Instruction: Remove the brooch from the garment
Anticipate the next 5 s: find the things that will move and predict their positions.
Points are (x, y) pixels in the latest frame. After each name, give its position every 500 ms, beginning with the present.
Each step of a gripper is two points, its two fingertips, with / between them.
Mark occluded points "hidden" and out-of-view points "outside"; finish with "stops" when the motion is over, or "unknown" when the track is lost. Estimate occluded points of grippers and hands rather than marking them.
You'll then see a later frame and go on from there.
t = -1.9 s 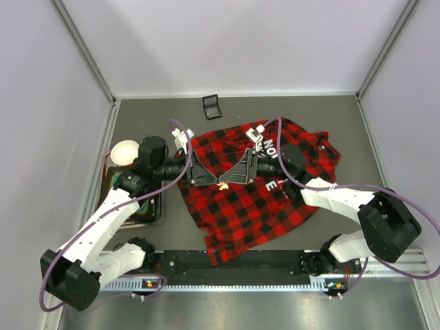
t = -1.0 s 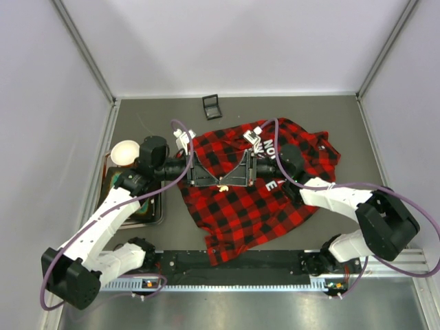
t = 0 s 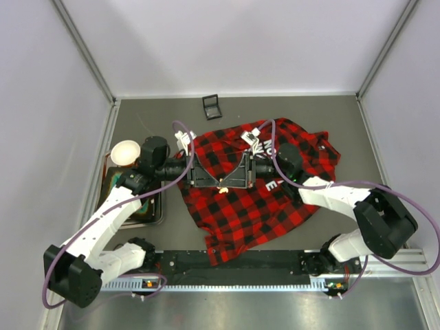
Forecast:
small sparkly brooch: (223, 187) (224, 184) (223, 184) (219, 185) (216, 188) (214, 186) (214, 186) (213, 187) (214, 184) (213, 178) (210, 159)
robot's left gripper: (219, 184)/(219, 184) (220, 181)/(220, 181) (218, 183)/(218, 183) (216, 184)/(216, 184) (211, 188)/(211, 188) (210, 186)/(210, 186) (210, 186)/(210, 186) (210, 188)/(210, 188) (211, 186)/(212, 186) (207, 190)/(208, 176) (188, 179)/(195, 167)
robot's right gripper: (219, 184)/(219, 184) (215, 181)/(217, 179) (231, 179)/(235, 172) (229, 197)/(234, 184) (222, 190)/(224, 183) (219, 193)/(221, 187) (218, 189)/(218, 186) (217, 188)/(217, 188) (218, 185)/(218, 185) (220, 182)/(220, 182) (218, 159)/(218, 159)

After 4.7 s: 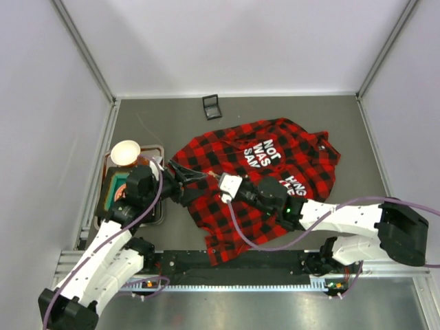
small sparkly brooch: (212, 174) (209, 146) (209, 122) (209, 111) (210, 108) (212, 108) (212, 109) stops
robot's left gripper: (203, 190)/(206, 175) (177, 181)/(187, 172) (172, 185)/(184, 177) (175, 181)/(190, 173) stops
robot's right gripper: (217, 176)/(217, 176) (217, 146)/(217, 146) (211, 124)/(211, 124) (212, 114)/(212, 114) (211, 110)/(211, 110) (214, 112)/(214, 112) stops

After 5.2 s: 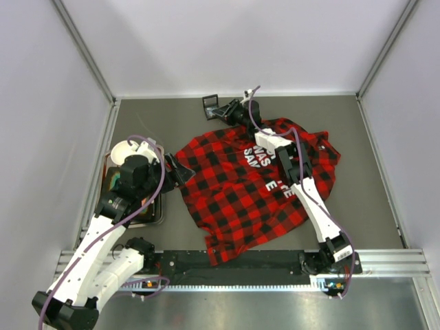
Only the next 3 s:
robot's left gripper: (178, 179)/(193, 173) (180, 180)/(194, 173) (180, 180)/(194, 173) (180, 179)/(195, 172) (181, 172)/(196, 165) (179, 161)/(194, 157) (166, 154)/(182, 150)
robot's right gripper: (212, 113)/(214, 115) (213, 111)/(216, 114) (213, 110)/(218, 112) (217, 104)/(223, 106) (255, 97)/(273, 96) (306, 148)/(333, 148) (316, 153)/(343, 154)

